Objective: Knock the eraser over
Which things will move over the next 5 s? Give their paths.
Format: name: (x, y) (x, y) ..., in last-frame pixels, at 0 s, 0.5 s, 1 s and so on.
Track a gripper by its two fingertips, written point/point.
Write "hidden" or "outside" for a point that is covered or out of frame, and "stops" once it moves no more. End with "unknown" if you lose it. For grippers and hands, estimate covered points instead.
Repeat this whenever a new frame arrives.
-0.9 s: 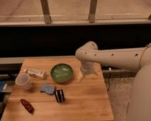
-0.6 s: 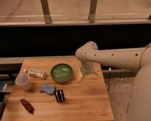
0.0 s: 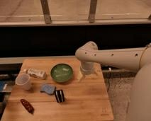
black and white striped eraser: (60, 96) (60, 96) (60, 96) (60, 96) (60, 96) (60, 96) (60, 96) (60, 96) (60, 96) (59, 96) (57, 94)
robot's right gripper: (80, 82)/(94, 76) (80, 82)/(94, 76) (80, 82)/(94, 76) (83, 81)/(91, 78) (85, 81)/(86, 80) (75, 86)/(76, 86) (74, 87)/(75, 87) (74, 92)/(74, 91) (74, 99)/(75, 98) (68, 102)/(69, 101) (60, 101)/(61, 101)

